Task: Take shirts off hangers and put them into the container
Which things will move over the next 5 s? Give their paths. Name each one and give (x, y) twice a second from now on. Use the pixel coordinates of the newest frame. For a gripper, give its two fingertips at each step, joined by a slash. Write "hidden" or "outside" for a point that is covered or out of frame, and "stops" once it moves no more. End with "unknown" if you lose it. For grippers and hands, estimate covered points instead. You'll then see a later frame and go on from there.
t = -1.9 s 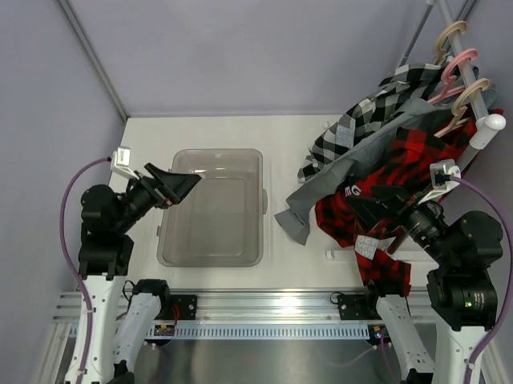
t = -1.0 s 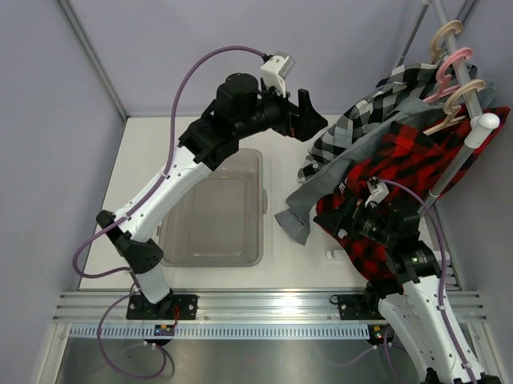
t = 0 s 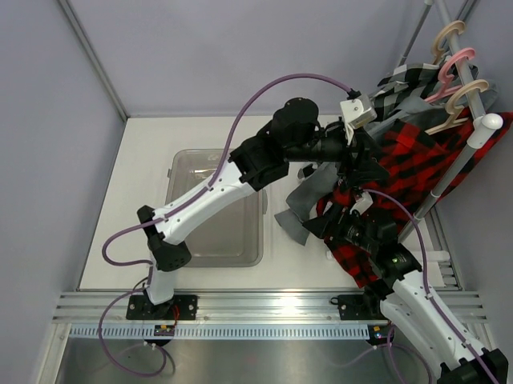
red and black plaid shirt: (402, 184) (402, 184) (402, 184) (403, 184) (405, 185) (405, 181) (383, 172) (324, 177) (265, 199) (242, 212) (247, 214)
beige plastic hanger: (442, 134) (442, 134) (442, 133) (445, 133) (449, 134) (448, 126) (413, 111) (336, 119) (262, 149) (238, 167) (250, 169)
gray shirt: (370, 156) (370, 156) (370, 156) (371, 156) (371, 156) (372, 155) (385, 148) (410, 131) (395, 126) (390, 125) (391, 126)
pink plastic hanger: (437, 98) (437, 98) (437, 98) (437, 98) (438, 98) (437, 98) (433, 95) (428, 91) (423, 91) stops
robot's left gripper: (381, 150)/(389, 173) (379, 145)/(389, 168) (375, 139)/(386, 165) (379, 137)/(390, 164) (386, 153)/(388, 159) (388, 160)/(389, 161) (367, 141)/(368, 143) (270, 155)/(271, 156) (200, 197)/(201, 197) (194, 204)/(195, 205) (208, 208)/(209, 208)
robot's right gripper: (304, 224)/(320, 227) (305, 225)/(321, 228) (304, 226)/(320, 229) (304, 227)/(319, 230) (303, 228)/(319, 230) (304, 230)/(320, 232) (305, 232)/(321, 232) (308, 226)/(319, 216) (285, 196)/(294, 183) (219, 169)/(239, 152) (234, 150)/(258, 134)

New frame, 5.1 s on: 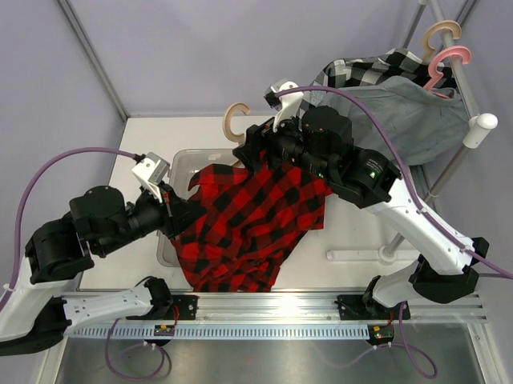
red and black plaid shirt: (248, 214) (247, 215) (251, 215) (258, 213) (271, 205) (282, 199) (290, 197) (299, 196) (304, 206) (309, 220) (312, 232)
beige plastic hanger: (252, 170) (251, 170) (255, 169) (270, 162) (298, 149) (316, 142) (326, 141) (330, 144) (324, 152) (316, 162) (307, 170)
gray shirt: (391, 126) (391, 126) (391, 126) (392, 127) (393, 130) (392, 134) (389, 139) (386, 142) (382, 143) (379, 143) (377, 144)
robot's left gripper: (206, 208)/(206, 209) (204, 210)/(205, 211) (208, 211)/(209, 212) (205, 208)/(216, 216) (214, 223)/(214, 223) (207, 214)/(207, 214) (220, 217)/(220, 217) (231, 226)/(231, 226) (274, 248)/(274, 248) (220, 210)/(232, 222) (238, 197)/(253, 214)
robot's right gripper: (235, 150)/(258, 134) (233, 151)/(249, 140) (237, 150)/(251, 140) (257, 142)/(258, 141) (292, 121)/(295, 120) (331, 107)/(335, 107) (343, 109)/(347, 110) (344, 127)/(347, 127) (343, 95)/(346, 96) (334, 115)/(337, 115) (314, 134)/(317, 133)

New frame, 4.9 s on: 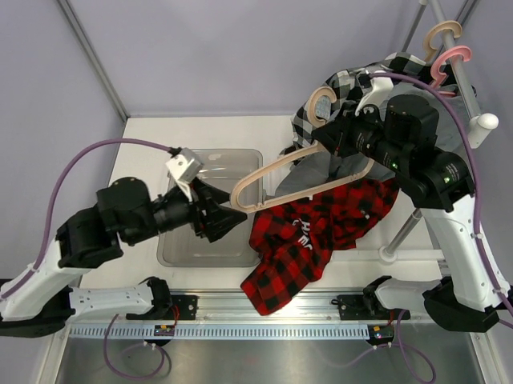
beige plastic hanger: (309, 170) (299, 171) (295, 154) (340, 150) (399, 154) (418, 156) (427, 154) (441, 155) (431, 156) (445, 158) (434, 156)
robot's left gripper: (233, 198)/(247, 215) (251, 200)/(251, 201) (234, 186)/(235, 187) (288, 175)/(289, 176) (328, 166)/(329, 167) (355, 157)/(355, 158) (358, 159)/(362, 165) (246, 147)/(275, 166) (274, 191)/(299, 204) (280, 209)/(302, 219) (292, 233)/(307, 241)
robot's right gripper: (316, 131)/(319, 131) (310, 140)/(312, 139) (296, 200)/(324, 183) (280, 249)/(280, 249) (268, 255)/(268, 255) (276, 255)/(276, 255) (281, 255)/(281, 255) (281, 265)/(300, 256) (299, 245)/(330, 239) (317, 235)/(346, 227) (314, 237)/(343, 229)

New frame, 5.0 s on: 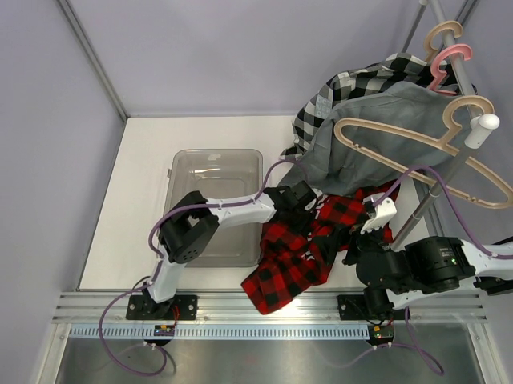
red and black plaid shirt: (310, 242) (284, 203) (198, 113) (187, 102) (172, 112) (197, 155) (206, 194) (211, 210) (214, 218) stops
beige plastic hanger: (433, 156) (444, 156) (437, 155) (443, 157) (439, 159) (441, 160) (441, 160) (442, 159) stops
gray shirt: (377, 144) (375, 143) (365, 140) (371, 147) stops
robot's left gripper: (296, 236)/(303, 240) (291, 168)/(291, 169) (180, 63)/(181, 63) (159, 47)/(159, 47) (114, 17)/(115, 17) (221, 106)/(221, 106) (193, 151)/(193, 151) (202, 197)/(203, 197) (220, 205)/(236, 200) (259, 121)/(286, 135) (336, 106)/(348, 133)
robot's right gripper: (314, 237)/(343, 229) (316, 236)/(345, 228) (312, 236)/(341, 227) (309, 238)/(339, 228) (303, 243)/(333, 231) (303, 242)/(332, 231) (305, 243)/(334, 233) (303, 242)/(331, 231) (303, 243)/(331, 232) (292, 263)/(319, 251) (284, 274)/(311, 263)

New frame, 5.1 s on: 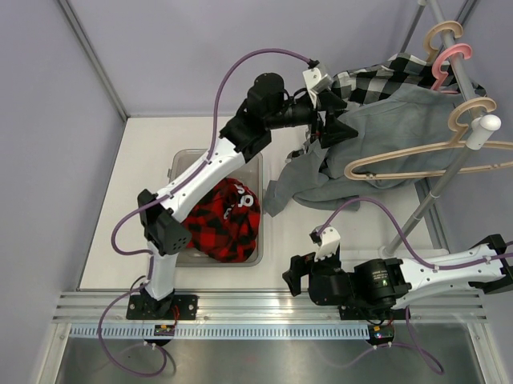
gray shirt: (373, 148) (374, 148) (378, 150) (369, 150) (317, 171) (294, 189) (280, 206) (270, 218) (272, 218) (284, 209) (292, 205)
pink plastic hanger: (425, 94) (426, 95) (433, 100) (417, 98) (320, 135) (290, 157) (282, 174) (275, 186) (276, 180) (297, 169) (325, 163)
robot's left gripper: (346, 106)/(357, 132) (365, 117)/(366, 119) (369, 116)/(369, 117) (343, 107)/(343, 109) (258, 139)/(259, 140) (196, 195)/(197, 196) (206, 203)/(207, 204) (208, 205)/(208, 206) (205, 206)/(206, 207) (201, 209)/(206, 217) (195, 205)/(195, 205)
robot's right gripper: (284, 274)/(310, 264) (285, 275)/(312, 265) (282, 276)/(310, 266) (284, 273)/(312, 263) (282, 264)/(310, 249) (284, 163)/(319, 153) (256, 157)/(287, 143) (266, 157)/(291, 147) (275, 154)/(275, 154) (300, 136)/(300, 135) (345, 133)/(345, 133)

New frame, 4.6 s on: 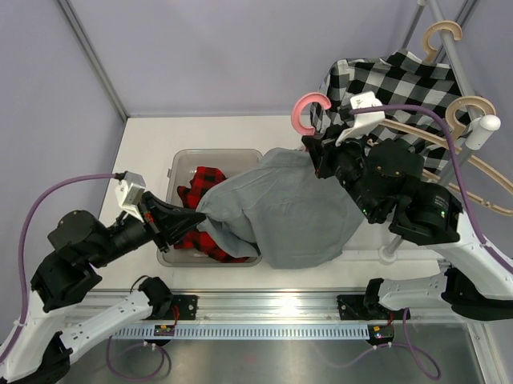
gray shirt: (289, 206) (293, 205) (299, 203) (307, 200) (299, 201) (310, 202) (307, 216) (305, 226) stops
pink plastic hanger: (305, 166) (333, 162) (356, 158) (347, 157) (319, 160) (305, 167) (307, 173) (307, 180) (301, 191) (297, 196) (298, 195)
robot's left gripper: (206, 214)/(206, 214) (184, 204)/(184, 204) (187, 208)/(187, 208) (238, 214)/(238, 214) (262, 225)/(262, 225) (302, 228)/(302, 228) (285, 211)/(292, 217) (192, 182)/(210, 203) (221, 197)/(234, 219) (223, 200)/(234, 224) (254, 207)/(262, 220)
robot's right gripper: (310, 134)/(311, 134) (360, 134)/(360, 134) (375, 135)/(376, 135) (354, 133)/(355, 133) (339, 127)/(340, 127) (327, 123)/(327, 123) (353, 110)/(353, 110) (341, 137)/(341, 137) (325, 146)/(325, 146) (315, 151)/(315, 151) (317, 151)/(318, 150)

